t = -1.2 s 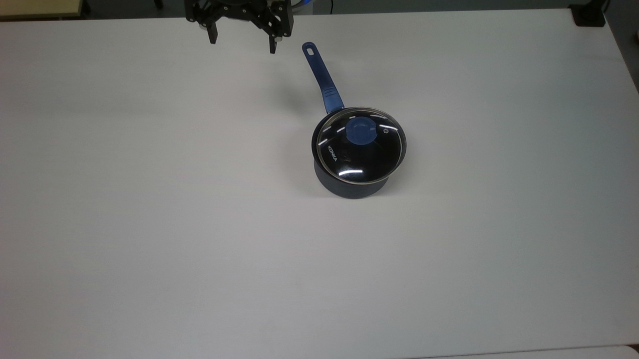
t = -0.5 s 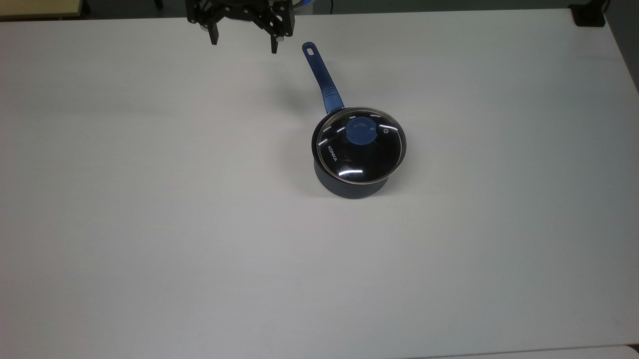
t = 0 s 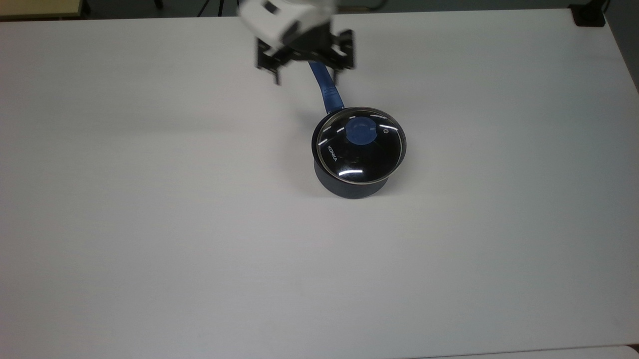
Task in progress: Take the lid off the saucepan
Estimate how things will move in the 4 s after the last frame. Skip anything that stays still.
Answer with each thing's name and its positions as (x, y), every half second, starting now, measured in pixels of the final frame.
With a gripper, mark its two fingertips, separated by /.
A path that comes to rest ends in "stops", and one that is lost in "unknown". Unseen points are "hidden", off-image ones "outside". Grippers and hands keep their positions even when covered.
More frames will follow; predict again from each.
glass lid with blue knob: (361, 145) (361, 145) (361, 145) (362, 145) (358, 141) (303, 137) (242, 145) (228, 154) (228, 155)
gripper: (277, 78)/(329, 79) (331, 114)/(380, 109) (342, 130)/(387, 127) (345, 135)/(383, 132) (348, 135)/(377, 133) (296, 126)/(326, 124) (222, 132)/(251, 130) (208, 142)/(239, 141) (200, 134)/(246, 136)

